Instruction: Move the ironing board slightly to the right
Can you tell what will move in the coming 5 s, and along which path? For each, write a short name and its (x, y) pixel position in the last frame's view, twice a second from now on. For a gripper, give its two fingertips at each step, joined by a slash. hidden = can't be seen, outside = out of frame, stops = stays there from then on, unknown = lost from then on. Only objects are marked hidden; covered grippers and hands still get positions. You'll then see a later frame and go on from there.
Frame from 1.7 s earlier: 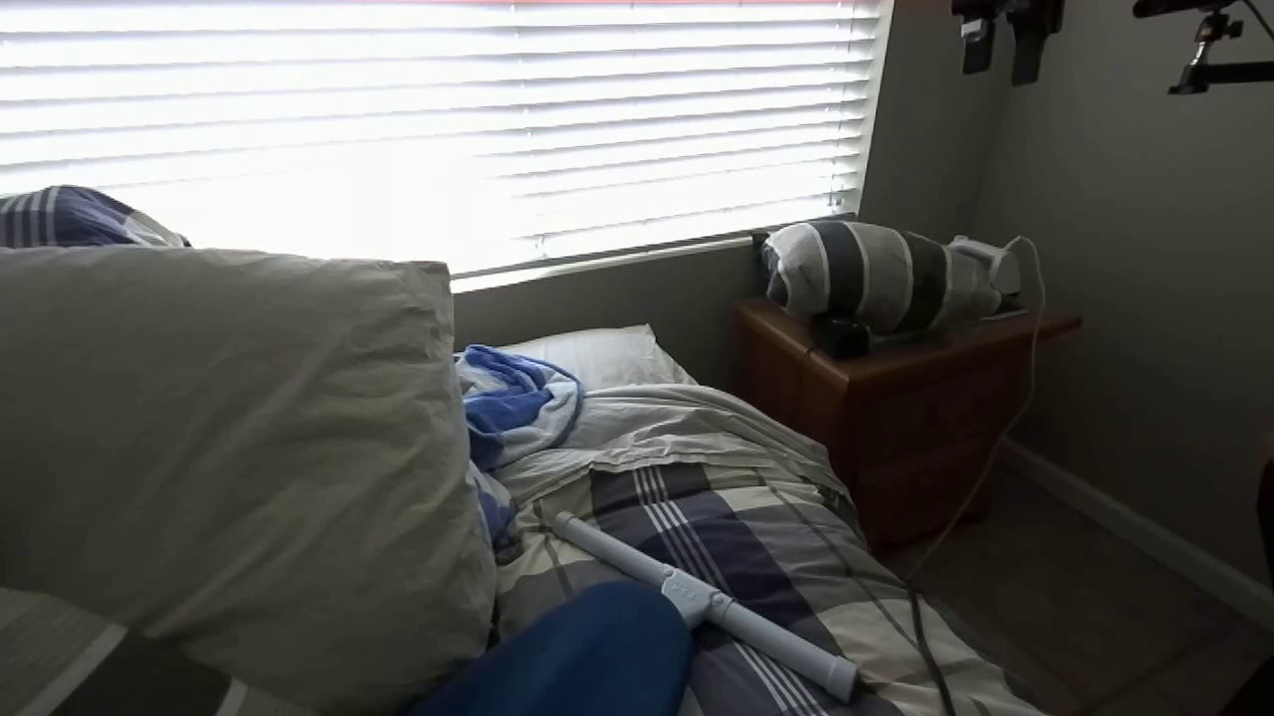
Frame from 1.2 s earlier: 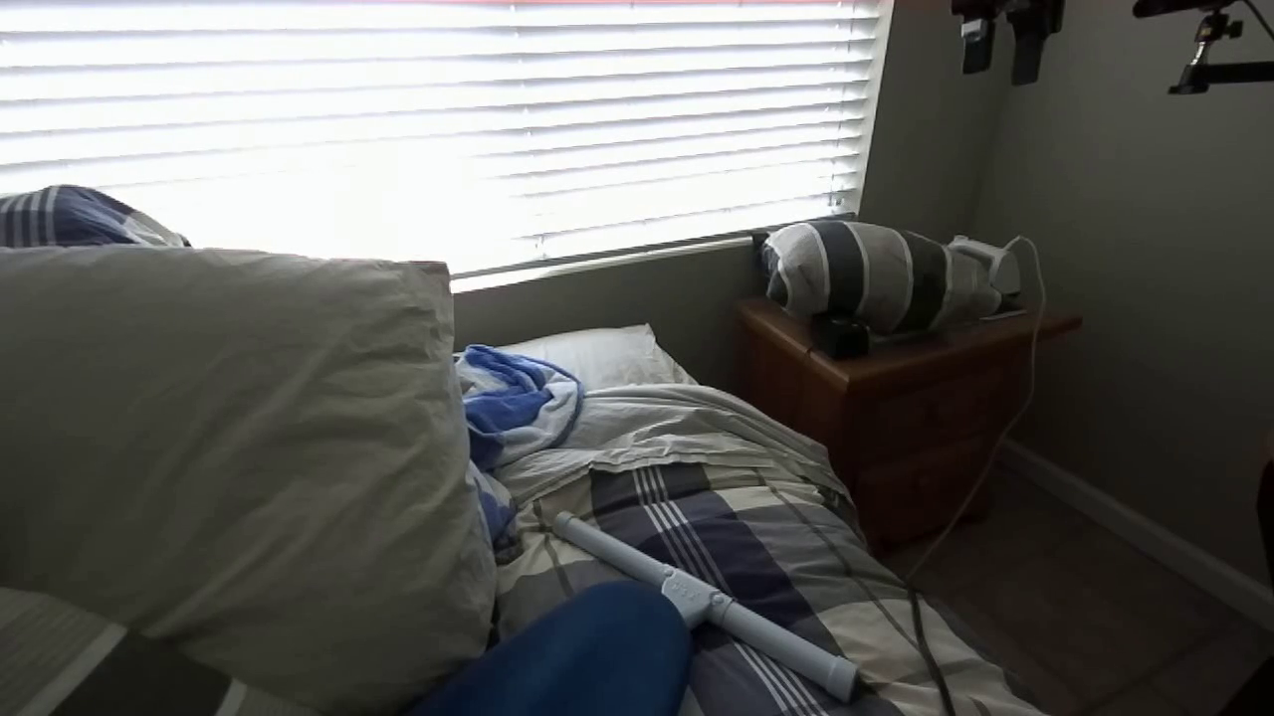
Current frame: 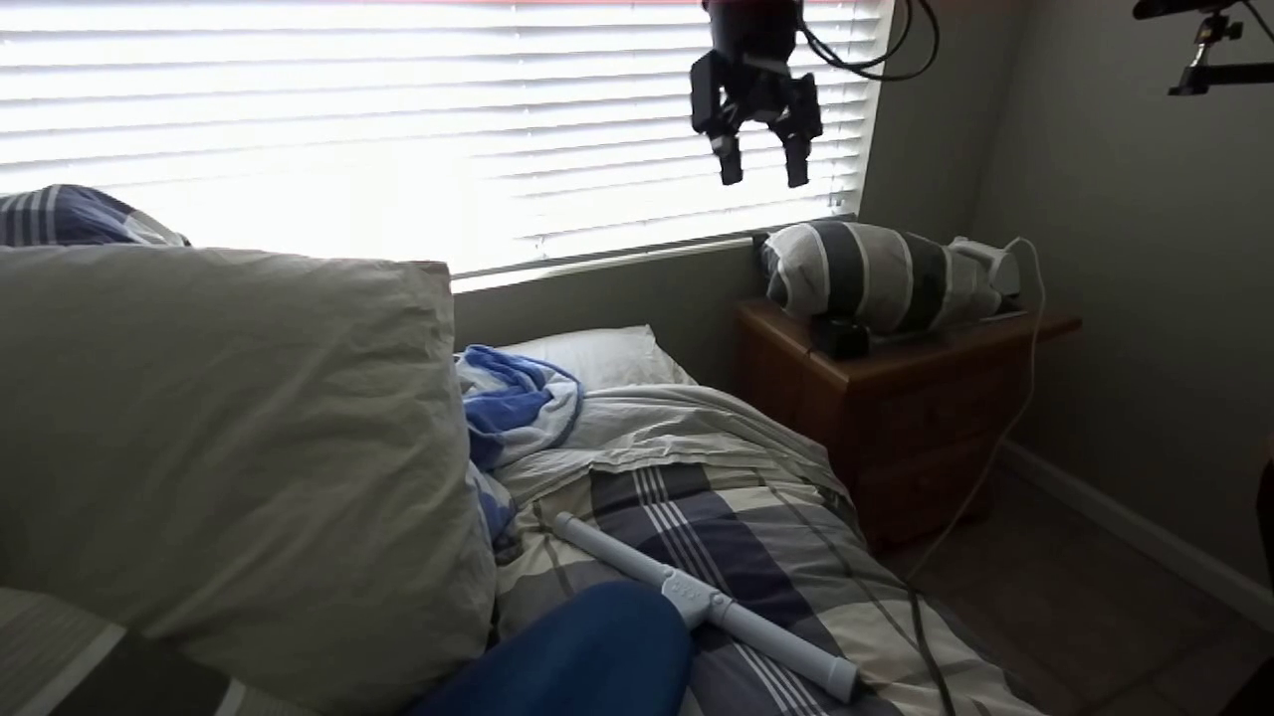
gripper: (800, 186)/(739, 185) (750, 238)/(688, 255) (750, 231)/(689, 247) (712, 289)/(656, 311) (660, 417)/(612, 451) (657, 412)/(608, 445) (665, 447)/(618, 486) (661, 498)/(611, 538) (646, 510)/(592, 547) (642, 530)/(592, 565) (632, 547)/(601, 570)

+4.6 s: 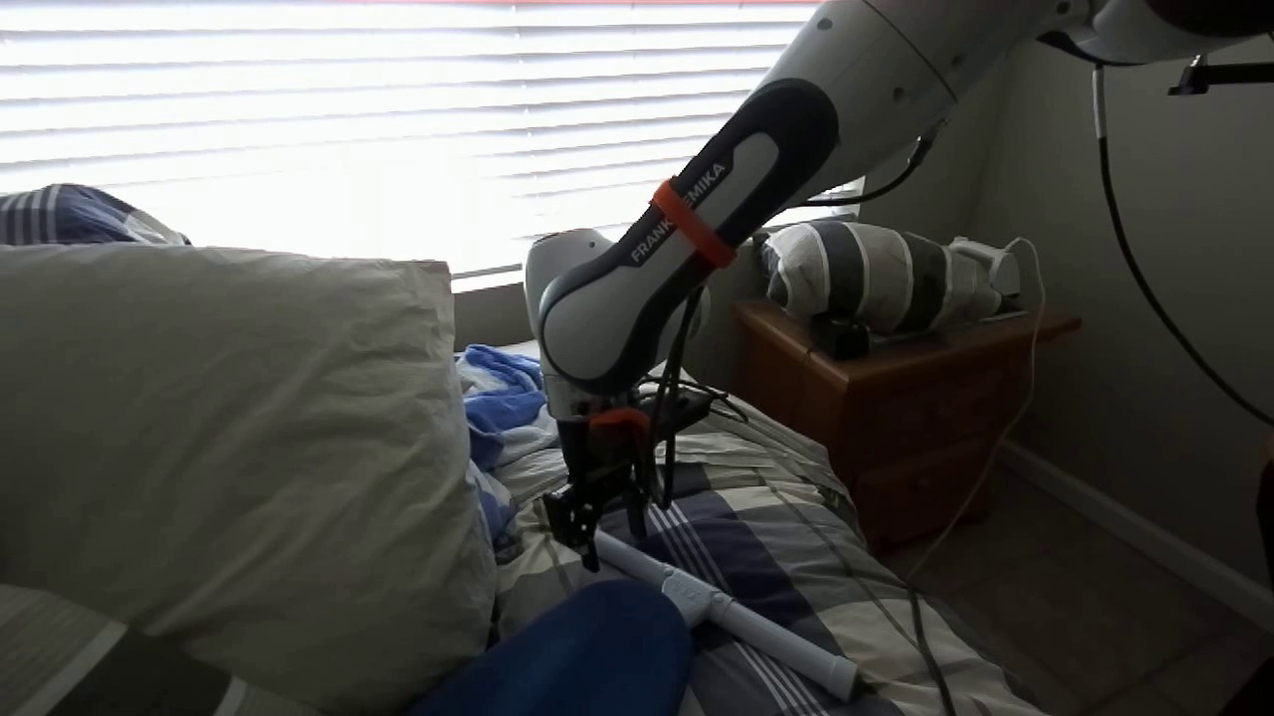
blue ironing board with white legs: (601, 652) (601, 652) (601, 650) (601, 651) (601, 652) (598, 649) (590, 641) (580, 630) (571, 619) (567, 613) (581, 622)
large beige pillow: (239, 469) (239, 469) (239, 469) (239, 469) (239, 469) (238, 467) (237, 461) (234, 450) (230, 437) stops
gray striped pillow: (104, 672) (104, 672) (104, 672) (104, 672) (104, 672) (104, 670) (104, 664) (106, 653) (110, 641) (111, 636) (120, 641)
gripper: (639, 536)/(594, 568) (632, 547)/(605, 567) (635, 553)/(613, 571) (640, 555)/(608, 581) (637, 560)/(617, 578) (637, 559)/(619, 576) (633, 541)/(616, 560) (631, 502)/(614, 522) (634, 480)/(616, 500) stops

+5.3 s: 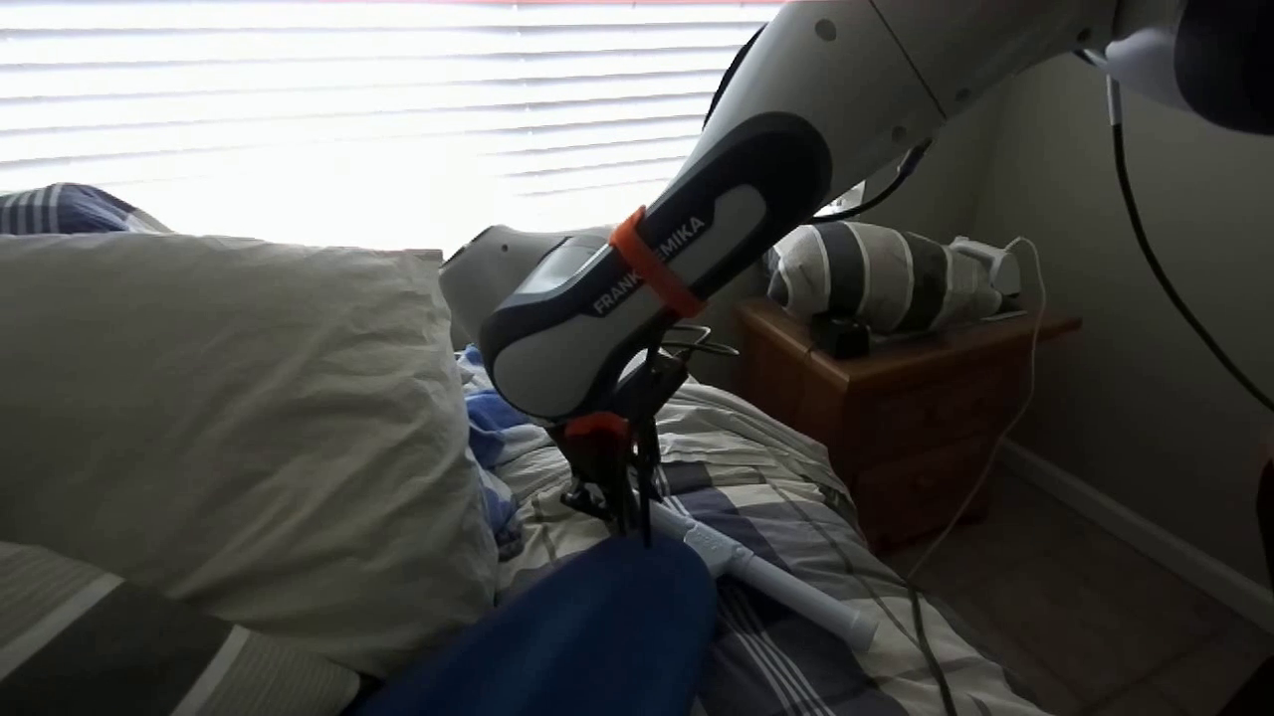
blue ironing board with white legs: (595, 631) (601, 624) (602, 620) (603, 619) (605, 621) (610, 622) (612, 619) (614, 619) (617, 622) stops
gripper: (653, 501)/(637, 521) (664, 488)/(648, 507) (667, 483)/(651, 502) (669, 482)/(653, 501) (673, 493)/(657, 512) (678, 488)/(662, 506) (680, 484)/(664, 501) (683, 483)/(666, 500) (689, 495)/(673, 513) (689, 495)/(673, 513) (657, 476)/(619, 508)

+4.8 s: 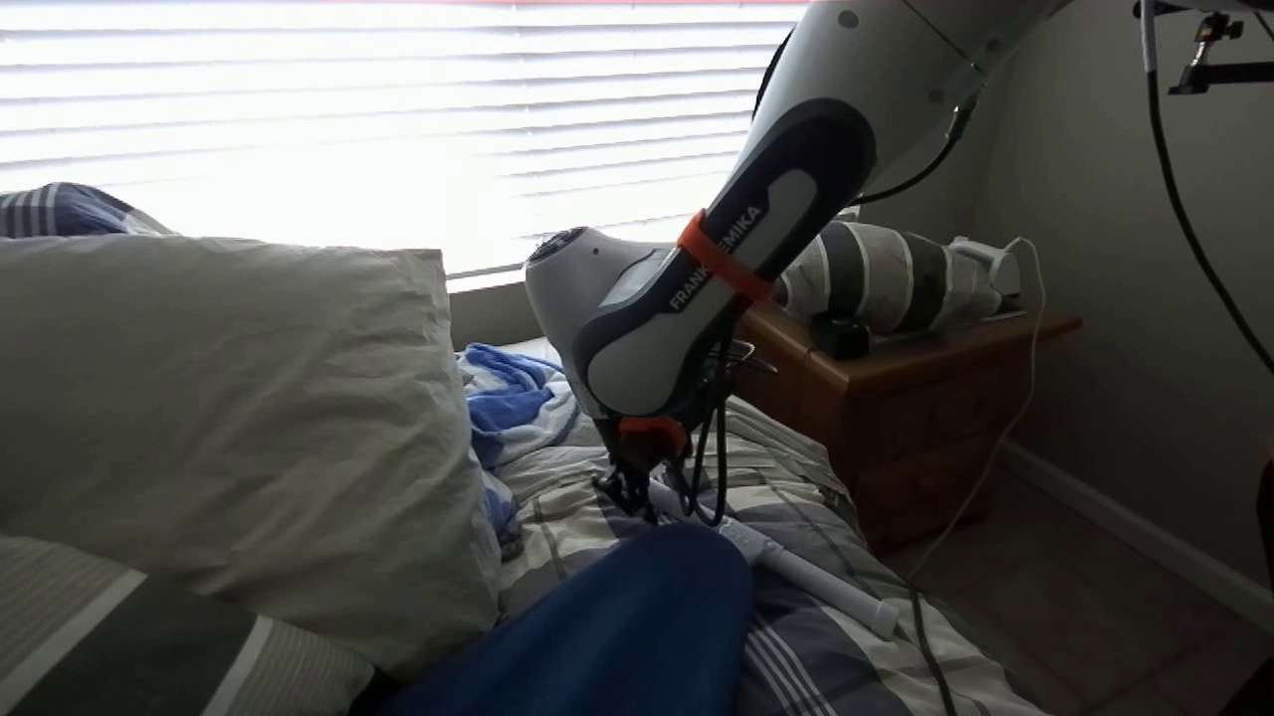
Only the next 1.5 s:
gripper: (680, 492)/(653, 519) (656, 455)/(603, 491) (701, 443)/(643, 482) (737, 425)/(685, 471)

